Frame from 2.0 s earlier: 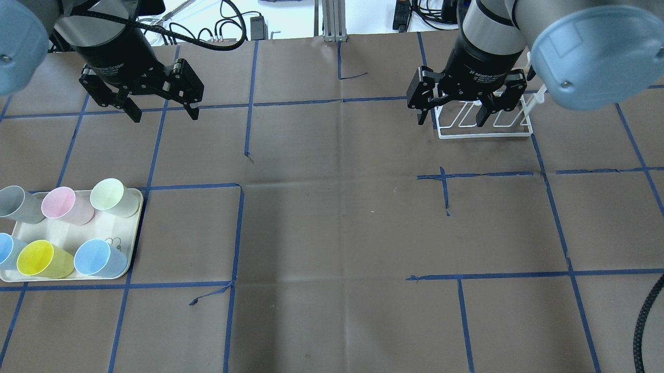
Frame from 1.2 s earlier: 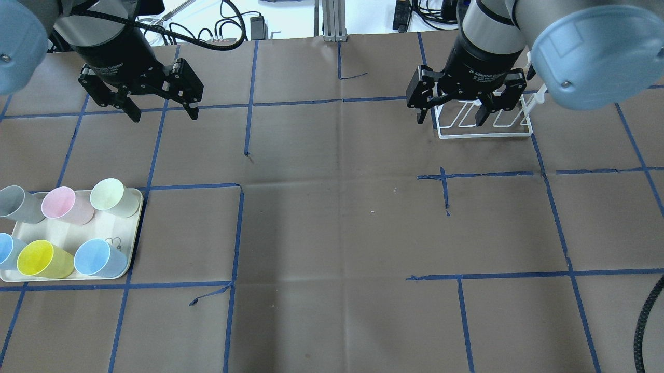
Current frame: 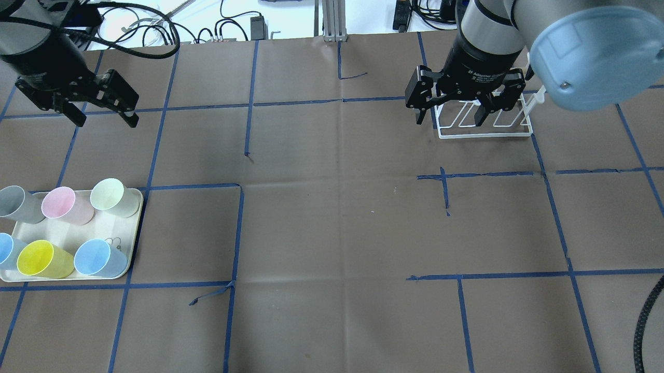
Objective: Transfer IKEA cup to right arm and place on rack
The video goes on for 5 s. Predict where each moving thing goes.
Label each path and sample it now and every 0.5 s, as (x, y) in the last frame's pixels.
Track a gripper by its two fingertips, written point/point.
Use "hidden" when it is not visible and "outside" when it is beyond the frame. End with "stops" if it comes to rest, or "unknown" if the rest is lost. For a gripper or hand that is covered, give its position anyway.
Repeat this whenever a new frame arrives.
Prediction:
pale white cup: (114, 198) (114, 198) (114, 198) (114, 198) (114, 198) (114, 198) (114, 199) (111, 199) (102, 191) (75, 158) (106, 117)
robot's left gripper: (84, 124)/(132, 124) (39, 147)/(83, 147) (65, 170)/(105, 171) (88, 188)/(126, 188) (99, 193)/(135, 193) (106, 201)/(141, 201) (108, 199)/(139, 199) (118, 199)/(130, 199) (116, 190)/(117, 190) (84, 153)/(85, 153) (98, 105)/(99, 105)
robot's right gripper: (420, 121)/(474, 123) (420, 120)/(474, 123) (420, 120)/(474, 123) (420, 120)/(474, 123) (420, 120)/(473, 123) (420, 121)/(473, 123) (419, 120)/(472, 123) (411, 95)/(462, 104) (401, 71)/(447, 90) (382, 53)/(421, 80) (363, 58)/(399, 90)

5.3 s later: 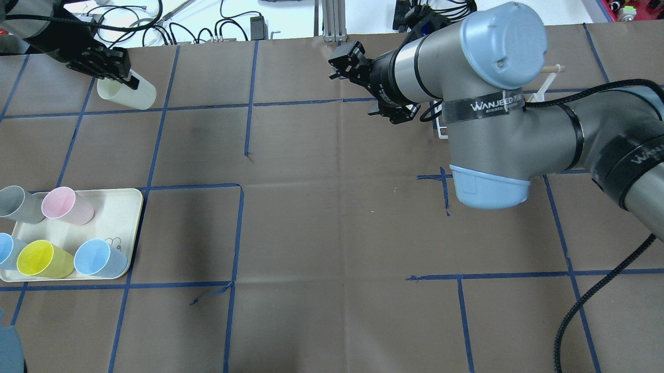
pale white cup: (127, 90) (177, 79) (212, 76) (241, 82) (270, 87) (286, 90) (294, 92) stops
robot's left gripper: (136, 85)/(137, 85) (188, 78)/(189, 78) (216, 81)/(217, 82) (252, 88)/(253, 88) (278, 95)/(279, 96) (298, 103)/(299, 104) stops
robot's right gripper: (335, 76)/(369, 110) (314, 80)/(342, 116) (315, 73)/(334, 111) (316, 72)/(332, 109) (320, 82)/(334, 117) (326, 78)/(331, 117) (326, 75)/(328, 115) (322, 73)/(322, 113) (307, 71)/(309, 111) (302, 69)/(303, 110) (294, 72)/(296, 112)

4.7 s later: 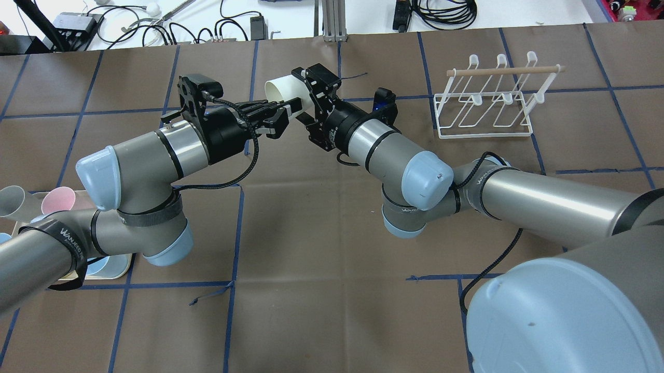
pale white cup: (292, 93) (292, 95) (292, 94) (292, 93) (292, 92) (303, 89) (345, 73) (392, 54) (430, 39) (458, 28) (480, 22)
robot's left gripper: (300, 101)/(301, 102) (300, 101)/(301, 102) (300, 100)/(301, 101) (287, 95)/(304, 99) (268, 101)/(297, 106) (240, 120)/(270, 119) (196, 123)/(227, 112) (165, 130)/(201, 110) (140, 129)/(184, 106) (146, 116)/(199, 103) (145, 130)/(200, 124)
robot's right gripper: (297, 71)/(298, 111) (293, 72)/(295, 109) (290, 69)/(291, 100) (288, 69)/(290, 98) (288, 70)/(290, 98) (297, 64)/(301, 91) (335, 55)/(349, 72) (371, 46)/(395, 50) (423, 30)/(451, 29) (461, 17)/(490, 17) (466, 18)/(495, 18)

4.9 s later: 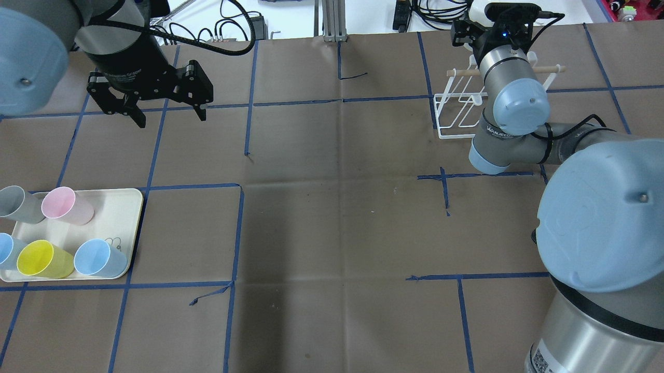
pale white cup: (480, 20) (477, 29) (473, 39) (470, 50) (470, 69) (470, 75) (470, 75) (470, 75) (470, 75) (470, 75) hidden
light blue cup: (100, 258) (100, 258) (100, 258) (100, 258) (100, 258) (100, 258) (100, 258) (99, 259) (99, 259) (92, 254) (74, 236)
robot's left gripper: (147, 124)/(202, 118) (145, 135)/(200, 130) (145, 134)/(200, 129) (114, 140)/(168, 135) (60, 177)/(111, 175) (22, 221)/(69, 217) (57, 243)/(99, 238) (88, 255)/(126, 251) (99, 262)/(134, 257) (103, 266)/(120, 264) (95, 249)/(96, 249)
robot's right gripper: (467, 15)/(496, 16) (464, 26)/(491, 27) (462, 32)/(489, 33) (458, 34)/(490, 36) (456, 34)/(494, 36) (462, 10)/(503, 12) outside outside (336, 17)/(368, 28) (336, 37)/(364, 56) (337, 47)/(365, 70)

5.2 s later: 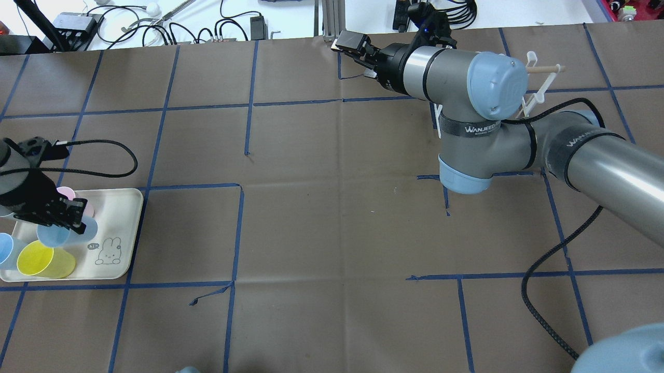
light blue cup: (67, 230) (46, 168) (81, 113) (125, 65) (173, 52) (248, 56) (269, 69) (272, 74) stops
robot's left gripper: (82, 232)/(84, 232) (55, 169)/(56, 169) (92, 104)/(93, 104) (133, 67)/(134, 67) (183, 60)/(184, 60) (258, 71)/(259, 72) (272, 90)/(273, 91) (281, 94)/(282, 95) stops
robot's right gripper: (336, 46)/(365, 71) (336, 38)/(363, 68) (336, 37)/(363, 67) (336, 41)/(363, 71) (336, 41)/(363, 71) (336, 39)/(363, 69) (336, 38)/(362, 69) (320, 35)/(338, 77) (318, 46)/(330, 89) (316, 53)/(324, 97) (301, 58)/(305, 103)

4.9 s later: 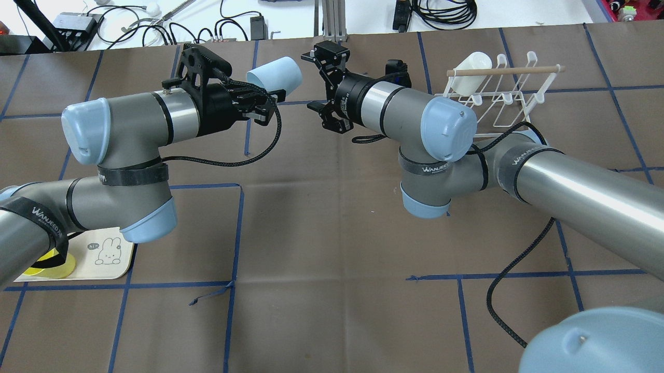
light blue cup: (275, 78) (277, 79) (278, 80) (279, 81) (279, 82) (277, 83) (276, 83) (288, 79) (317, 66) (363, 49) (426, 24)
robot's left gripper: (284, 93)/(285, 94) (287, 95)/(288, 95) (289, 96)/(290, 96) (291, 98)/(292, 99) (292, 98)/(293, 99) (281, 91)/(295, 99) (253, 90)/(285, 107) (190, 106)/(224, 114) (144, 81)/(178, 73) (153, 73)/(193, 58) (156, 100)/(206, 88)
robot's right gripper: (306, 57)/(310, 102) (287, 57)/(291, 102) (285, 55)/(289, 99) (283, 58)/(286, 98) (281, 61)/(284, 97) (280, 62)/(283, 96) (280, 62)/(284, 95) (288, 58)/(291, 91) (318, 44)/(324, 75) (358, 32)/(375, 50) (417, 12)/(442, 19)

